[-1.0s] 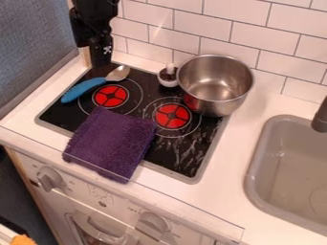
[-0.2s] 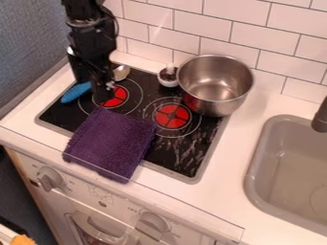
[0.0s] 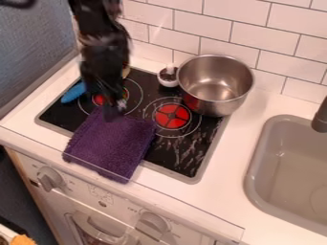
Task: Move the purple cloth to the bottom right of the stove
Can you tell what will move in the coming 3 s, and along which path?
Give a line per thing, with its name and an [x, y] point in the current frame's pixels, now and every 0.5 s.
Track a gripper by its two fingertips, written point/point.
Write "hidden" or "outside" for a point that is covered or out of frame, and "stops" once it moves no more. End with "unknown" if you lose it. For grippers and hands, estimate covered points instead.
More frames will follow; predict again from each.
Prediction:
purple cloth: [110, 144] [110, 144] [109, 144] [116, 145] [151, 147] [188, 149] [201, 153]
black robot gripper: [113, 121]/[93, 99] [124, 147]/[104, 124] [122, 155]/[103, 131] [132, 158]/[111, 132] [168, 162]/[149, 134] [205, 168]/[189, 136] [222, 172]/[205, 140]

